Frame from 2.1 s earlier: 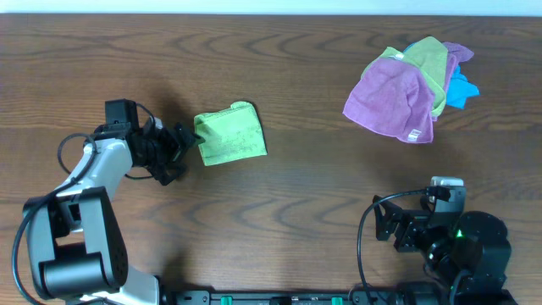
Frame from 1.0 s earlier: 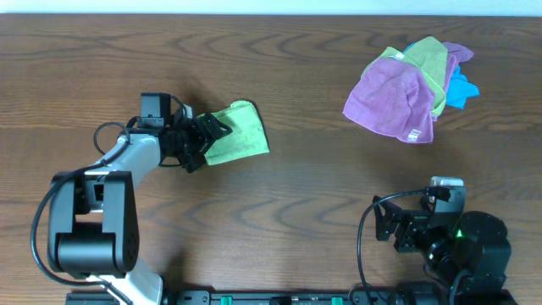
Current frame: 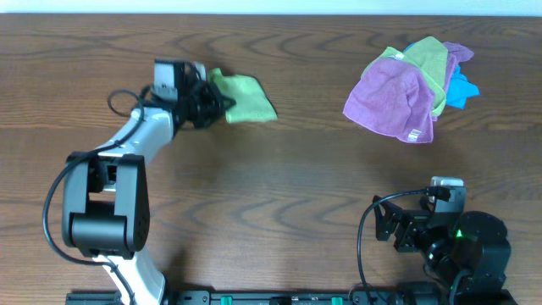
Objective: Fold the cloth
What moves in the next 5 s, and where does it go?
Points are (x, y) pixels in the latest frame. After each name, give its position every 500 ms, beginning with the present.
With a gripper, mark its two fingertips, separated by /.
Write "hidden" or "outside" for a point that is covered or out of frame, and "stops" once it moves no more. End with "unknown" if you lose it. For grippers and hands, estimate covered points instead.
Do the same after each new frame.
folded green cloth: (240, 97) (202, 63) (156, 50) (162, 71) (162, 79) (161, 84) stops
robot's left gripper: (233, 100)/(233, 100) (192, 55)/(192, 54) (154, 42)/(154, 42) (159, 69)/(160, 68) (156, 90)/(168, 80) (146, 92)/(171, 72) (145, 65)/(158, 55) (151, 93)/(179, 71) (146, 110)/(181, 97) (130, 128)/(172, 122) (138, 183)/(179, 179)

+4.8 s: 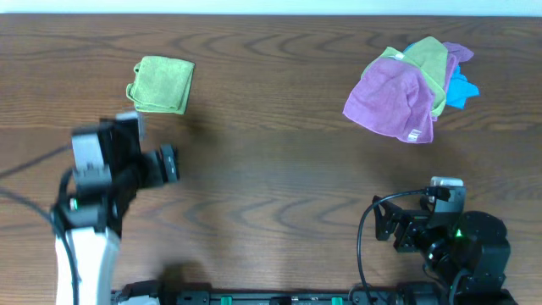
robot's left gripper: (135, 162)/(177, 156) (138, 201)/(179, 197) (136, 220)/(179, 221) (139, 221)/(182, 225) (136, 222)/(179, 225) stops
robot's right gripper: (375, 198)/(417, 200) (375, 198)/(417, 200) (374, 198)/(417, 200) (374, 198)/(417, 200) (374, 198)/(417, 200) (374, 198)/(417, 200) (380, 202)/(424, 205) (372, 212)/(415, 212) (374, 216)/(416, 217) (370, 218)/(412, 214) (370, 219)/(412, 214)

